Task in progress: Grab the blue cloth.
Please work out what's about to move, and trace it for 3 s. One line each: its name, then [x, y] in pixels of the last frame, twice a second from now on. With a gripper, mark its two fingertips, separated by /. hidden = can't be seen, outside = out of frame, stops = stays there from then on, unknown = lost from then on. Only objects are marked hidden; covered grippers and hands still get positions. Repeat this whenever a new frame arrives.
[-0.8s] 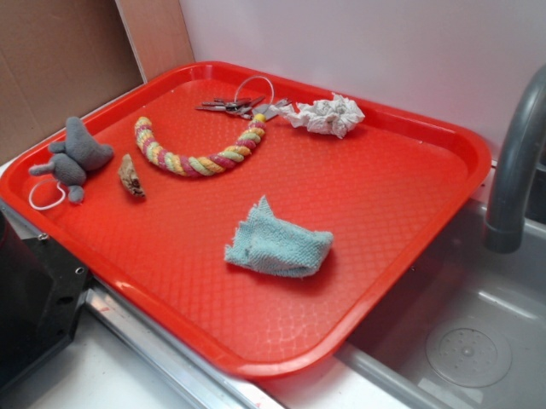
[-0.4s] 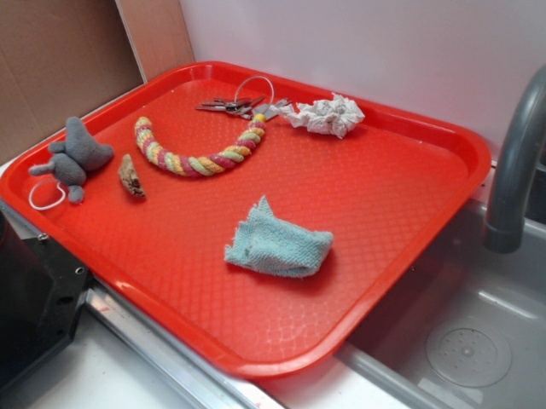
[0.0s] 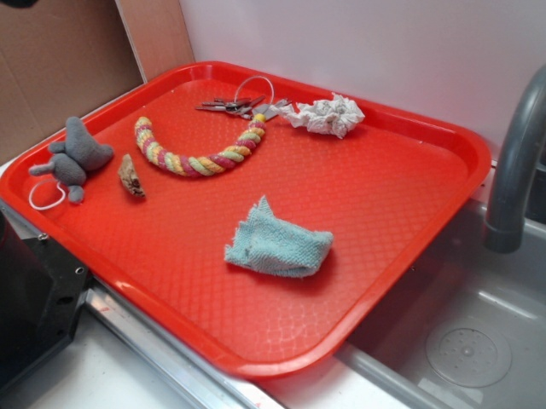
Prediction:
blue cloth: [277, 244] [277, 244] [277, 244] [279, 244] [289, 244] [293, 238] [276, 209]
black robot gripper: outside outside [154, 110]/[169, 66] [205, 195]/[240, 140] [248, 244]/[283, 190] [280, 276]/[313, 227] [268, 241]/[287, 210]

